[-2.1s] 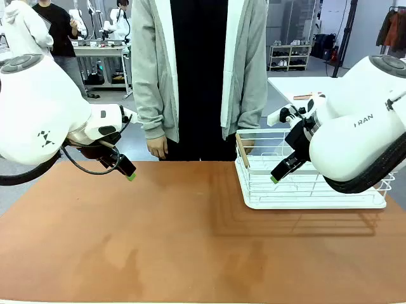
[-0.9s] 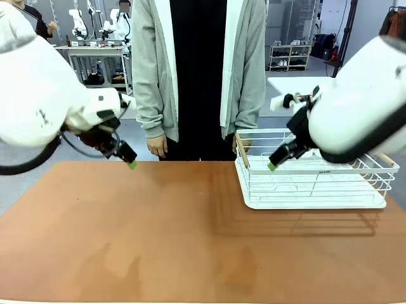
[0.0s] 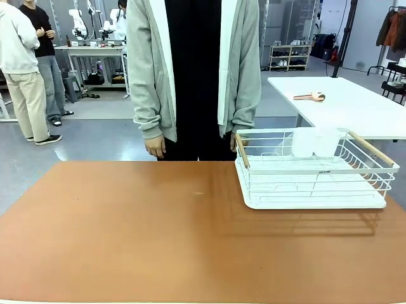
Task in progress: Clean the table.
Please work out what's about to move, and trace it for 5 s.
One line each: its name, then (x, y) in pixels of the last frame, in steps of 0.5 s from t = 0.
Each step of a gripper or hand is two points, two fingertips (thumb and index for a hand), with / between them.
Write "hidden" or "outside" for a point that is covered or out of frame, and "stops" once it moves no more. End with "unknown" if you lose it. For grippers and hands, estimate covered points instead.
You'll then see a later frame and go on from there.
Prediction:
pink-handled lint roller: (311, 97) (311, 97) (311, 97) (311, 97) (311, 97) (311, 97) (305, 92) (262, 86) (190, 91) (170, 99) (142, 109)
hand on the left: (165, 152)/(162, 158) (162, 152)/(160, 158) (158, 154)/(155, 160) (166, 155)/(164, 160) (216, 146)/(213, 150) (243, 140)/(239, 144) (228, 141)/(224, 145) (204, 126)/(205, 132) (186, 98)/(190, 106) (170, 93)/(174, 102) (140, 103)/(143, 113)
hand on the right: (231, 148)/(234, 152) (228, 144)/(230, 149) (223, 139)/(225, 143) (233, 129)/(235, 132) (281, 103)/(287, 104) (293, 94)/(301, 94) (291, 93)/(296, 96) (259, 85)/(258, 93) (197, 80)/(191, 90) (175, 84)/(172, 92) (219, 124)/(221, 131)

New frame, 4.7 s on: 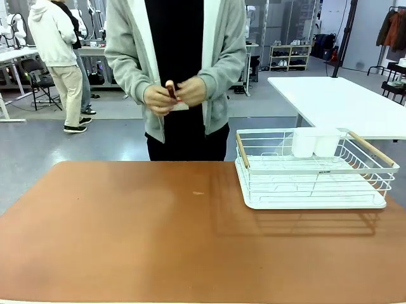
pink-handled lint roller: (174, 99) (121, 116) (112, 118) (100, 119) (92, 119) (94, 119) (94, 120) (93, 122) (90, 123) stops
hand on the left: (171, 94)/(176, 103) (119, 109)/(121, 120) (109, 112)/(111, 122) (97, 113)/(99, 124) (88, 113)/(91, 125) (89, 113)/(93, 125) (90, 113)/(93, 125) (90, 115)/(93, 127) (86, 115)/(90, 128) stops
hand on the right: (178, 85)/(176, 94) (247, 150)/(251, 155) (242, 150)/(245, 156) (235, 151)/(238, 156) (228, 152)/(230, 157) stops
robot's left gripper: outside outside outside outside (1, 82)/outside (46, 94)/(32, 129) (68, 101)/(53, 134) (76, 106)/(61, 136) (78, 105)/(65, 131) (77, 112)/(71, 125) (74, 118)/(74, 118)

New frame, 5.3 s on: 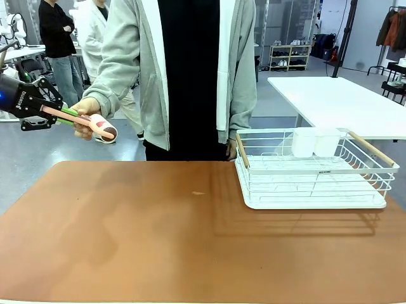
pink-handled lint roller: (88, 123) (88, 123) (88, 123) (88, 123) (88, 123) (88, 123) (88, 123) (88, 124) (93, 125) (124, 128) (193, 146)
white wire dish rack: (313, 170) (313, 170) (313, 170) (313, 170) (313, 170) (313, 170) (302, 157) (266, 124) (221, 117) (184, 113) (166, 109)
hand on the left: (82, 115)/(88, 130) (141, 148)/(139, 154) (152, 157)/(148, 161) (184, 153)/(182, 158) (230, 156)/(228, 165) (240, 156)/(236, 175) (237, 148)/(226, 163) (200, 117)/(189, 134) (169, 108)/(159, 124) (142, 106)/(133, 118) (127, 106)/(122, 117)
hand on the right: (227, 154)/(229, 159) (223, 154)/(225, 159) (235, 151)/(238, 157) (271, 148)/(274, 154) (354, 134)/(364, 139) (353, 149)/(364, 165) (340, 140)/(352, 162) (311, 112)/(317, 131) (272, 110)/(278, 129) (235, 104)/(240, 123) (211, 101)/(218, 120)
robot's left gripper: (76, 115)/(73, 122) (76, 115)/(73, 122) (76, 115)/(73, 122) (76, 115)/(73, 122) (76, 115)/(73, 122) (76, 115)/(73, 122) (76, 115)/(73, 122) (76, 115)/(73, 122) (79, 117)/(75, 124) (111, 115)/(107, 120) (184, 134)/(179, 137)

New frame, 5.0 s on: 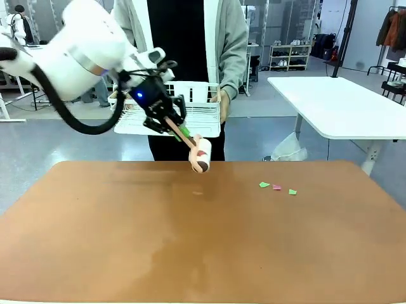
pink-handled lint roller: (193, 146) (198, 151) (207, 152) (225, 157) (237, 165) (241, 174) (246, 178) (264, 179) (294, 181) (305, 175) (293, 133)
white wire dish rack: (166, 109) (183, 112) (191, 114) (191, 117) stops
hand on the left: (127, 106)/(122, 117) (142, 105)/(138, 117) (148, 107)/(143, 118) (151, 108)/(145, 119) (150, 109)/(145, 119) (151, 110)/(146, 120) (151, 111)/(146, 121) (152, 112)/(146, 121) stops
hand on the right: (211, 101)/(218, 120) (226, 104)/(234, 119) (233, 105)/(241, 119) (233, 109)/(241, 120) stops
robot's left gripper: (184, 134)/(179, 137) (193, 142)/(188, 144) (196, 141)/(190, 143) (219, 145)/(214, 148) (232, 155)/(227, 158) (234, 163)/(229, 166) (238, 167)/(233, 170) (256, 169)/(251, 172) (287, 170)/(282, 174) (298, 168)/(293, 171) (296, 118)/(290, 123)

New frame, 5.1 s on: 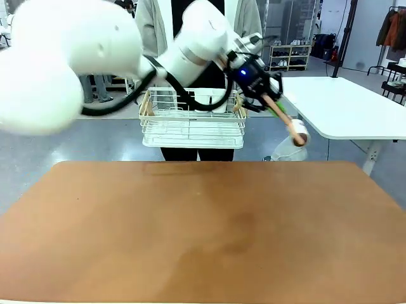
pink-handled lint roller: (291, 124) (201, 133) (112, 141) (59, 147) stops
white wire dish rack: (193, 118) (191, 119) (190, 119) (188, 120) (184, 121) (180, 122) (184, 132) (191, 156) (197, 174) stops
hand on the left: (154, 115)/(147, 121) (152, 115)/(146, 121) (151, 116)/(145, 121) (149, 116)/(143, 121) (145, 117)/(139, 122) (140, 118)/(134, 124) (137, 126)/(132, 133) (136, 144)/(129, 153) (137, 157)/(130, 168) (152, 156)/(146, 164) (167, 154)/(161, 160)
hand on the right: (234, 110)/(241, 120) (233, 111)/(240, 120) (232, 112)/(239, 120) (231, 112)/(238, 121) (226, 112)/(234, 121) (222, 112)/(229, 122) (227, 122)/(235, 132) (242, 143)/(252, 153) (254, 159)/(266, 169) (256, 158)/(265, 166) (258, 157)/(264, 163)
robot's left gripper: (286, 112)/(280, 116) (172, 106)/(165, 109) (65, 134)/(57, 135) (52, 133)/(44, 134) stops

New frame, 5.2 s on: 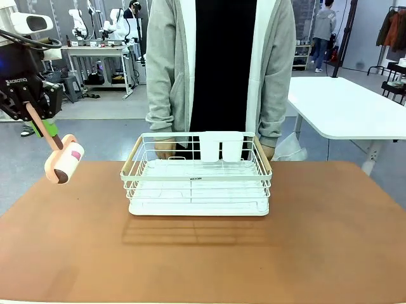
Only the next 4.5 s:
pink-handled lint roller: (59, 149) (67, 145) (75, 142) (83, 142) (92, 154) (91, 172) (91, 176) (91, 179) (91, 183) (91, 185)
green paper scrap: hidden hidden hidden (84, 150) (95, 160) (94, 178) stops
hand on the left: (173, 154)/(167, 159) (162, 151)/(157, 157) (151, 149)/(147, 154) (148, 148)/(145, 154) (160, 149)/(158, 156) (163, 149)/(161, 155) (162, 149)/(160, 155) (160, 148)/(158, 154) (159, 147)/(156, 153) (158, 146)/(155, 152)
hand on the right: (259, 156)/(263, 161) (244, 152)/(248, 157) (229, 147)/(232, 152) (221, 143)/(223, 149) (237, 145)/(239, 150) (240, 145)/(242, 151) (238, 145)/(241, 150) (235, 144)/(238, 150) (232, 143)/(236, 149) (231, 143)/(234, 149)
robot's left gripper: (52, 134)/(44, 135) (54, 132)/(45, 133) (70, 126)/(63, 131) (76, 132)/(74, 138) (90, 147)/(88, 153) (88, 160)/(86, 165) (86, 166)/(84, 173) (85, 168)/(79, 184) (72, 168)/(62, 191) (72, 149)/(60, 172)

